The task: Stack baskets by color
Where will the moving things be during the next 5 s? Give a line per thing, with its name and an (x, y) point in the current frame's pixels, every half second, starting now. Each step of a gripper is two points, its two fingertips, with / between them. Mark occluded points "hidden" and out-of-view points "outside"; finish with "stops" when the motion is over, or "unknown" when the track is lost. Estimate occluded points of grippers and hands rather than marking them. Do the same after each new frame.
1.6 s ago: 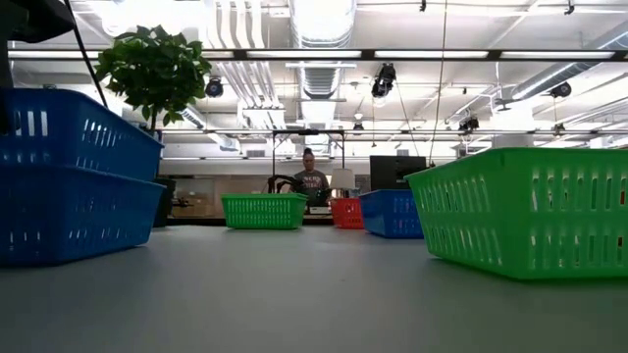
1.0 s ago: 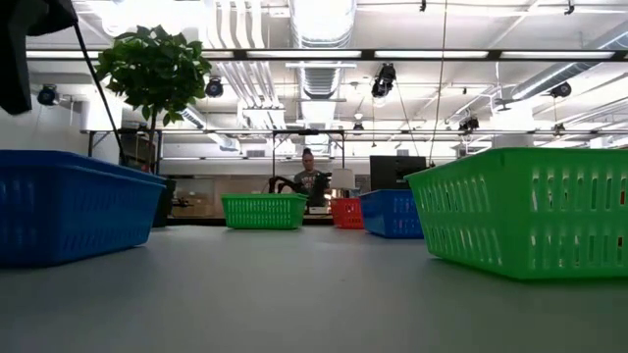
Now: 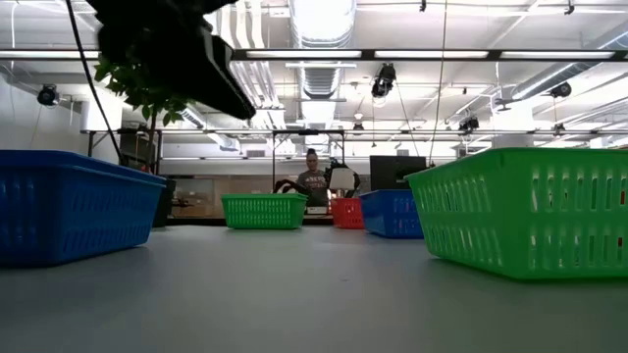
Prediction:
green plastic basket: (530, 212) (530, 212) (530, 212) (530, 212) (530, 212) (530, 212) (530, 212) (530, 213) (530, 176) (398, 87) (301, 99)
robot's left gripper: (256, 114)/(251, 114) (298, 76)/(298, 71) (342, 35)/(344, 19) (432, 2)/outside (565, 1)/outside (598, 87)/outside (624, 126)/outside (620, 171)/outside (609, 113)/(609, 113) (386, 52)/(386, 52) (278, 69)/(278, 69)
robot's right gripper: outside outside (536, 53)/(532, 54) outside outside outside outside outside outside outside outside

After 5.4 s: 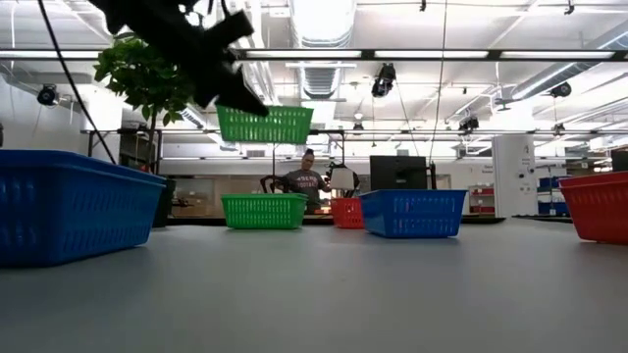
green plastic basket: (264, 124) (270, 147) (270, 172) (268, 179) (267, 187) (265, 200) (264, 207) stops
robot's left gripper: (268, 112)/(268, 112) (266, 135)/(266, 135) (265, 159)/(265, 159) (265, 166)/(265, 166) (264, 174)/(264, 174) (264, 176)/(262, 178) (274, 134)/(274, 134) (280, 4)/outside outside (300, 3)/outside (301, 7)/(302, 0)
robot's right gripper: outside outside outside outside outside outside outside outside (425, 32)/(423, 32) (421, 36)/(418, 36) (421, 39)/(412, 40)

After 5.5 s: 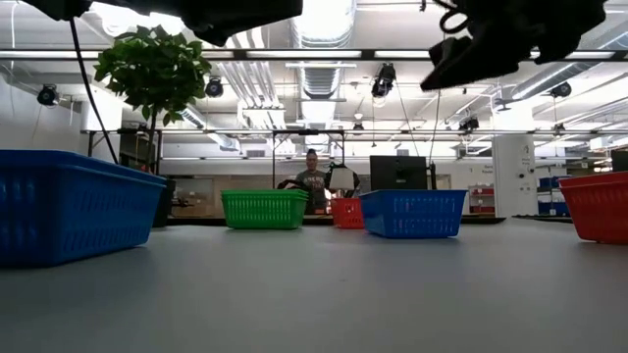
blue plastic basket: (413, 213) (413, 213) (413, 213) (413, 213) (413, 213) (413, 213) (413, 213) (417, 212) (411, 180) (398, 129) (330, 85)
robot's left gripper: (302, 7)/(302, 2) (303, 7)/(303, 2) (371, 34)/(374, 30) (429, 100)/(435, 99) (425, 147)/(440, 147) (426, 186)/(441, 190) (423, 193)/(436, 197) (429, 199)/(429, 199) (441, 183)/(441, 183) (427, 146)/(427, 146) (357, 7)/(357, 7)
robot's right gripper: (428, 63)/(419, 67) (454, 123)/(441, 126) (446, 99)/(436, 103) (474, 11)/(463, 15) (506, 1)/(495, 6) (504, 5)/(493, 9) (503, 5)/(494, 9) (505, 10)/(499, 11) outside outside outside

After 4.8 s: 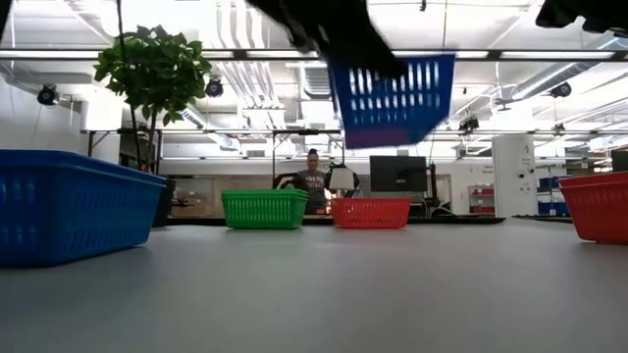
blue plastic basket: (391, 98) (240, 64) (114, 46) (86, 89) (69, 128) (69, 162) (69, 192) stops
robot's left gripper: (402, 77)/(402, 77) outside outside (8, 40)/(8, 40) (8, 88)/(8, 88) (9, 127)/(8, 127) (28, 94)/(1, 86) (221, 11)/outside (256, 94)/(249, 92) (237, 87)/(241, 89) (239, 98)/(245, 102)
robot's right gripper: outside outside outside outside outside outside outside outside outside/(532, 1) (517, 22)/(514, 23) (456, 90)/(456, 90)

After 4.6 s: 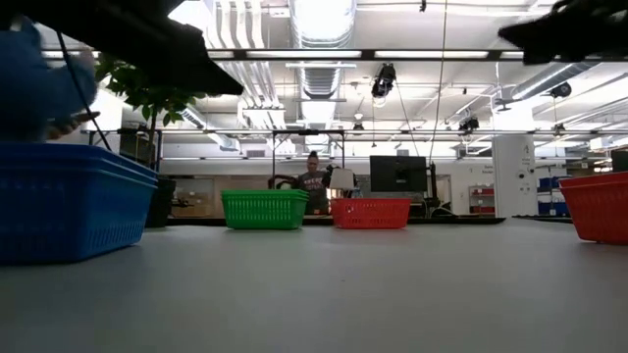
red plastic basket: (370, 213) (370, 213) (370, 213) (370, 213) (370, 212) (378, 187) (429, 136) (516, 102) (565, 99) (603, 103) (601, 129)
robot's left gripper: (237, 87)/(243, 88) (239, 99)/(245, 102) (242, 93)/(247, 98) (242, 94)/(246, 100) (242, 94)/(246, 100) (242, 95)/(246, 101) (242, 94)/(247, 100) stops
robot's right gripper: (505, 35)/(502, 36) (446, 96)/(446, 96) (419, 143)/(418, 143) (417, 178)/(403, 173) (408, 203)/(400, 201) (410, 192)/(409, 192) (440, 139)/(440, 139) (523, 83)/(523, 83) outside outside outside

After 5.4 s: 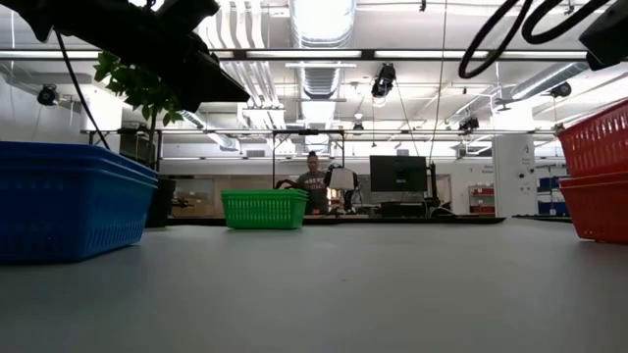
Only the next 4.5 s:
red plastic basket: (599, 149) (595, 184) (595, 194) (595, 199) stops
robot's left gripper: (244, 90)/(249, 95) (243, 92)/(247, 98) (242, 94)/(247, 99) (244, 94)/(248, 100) (153, 2)/(151, 1) (131, 43)/(131, 43) (126, 48)/(126, 48) (128, 64)/(128, 64) (131, 66)/(131, 66) (133, 72)/(133, 72)
robot's right gripper: outside outside outside outside (400, 44)/(400, 44) (445, 47)/(445, 47) (473, 66)/(473, 66) (489, 71)/(489, 71) (506, 79)/(506, 79) (503, 91)/(503, 91)

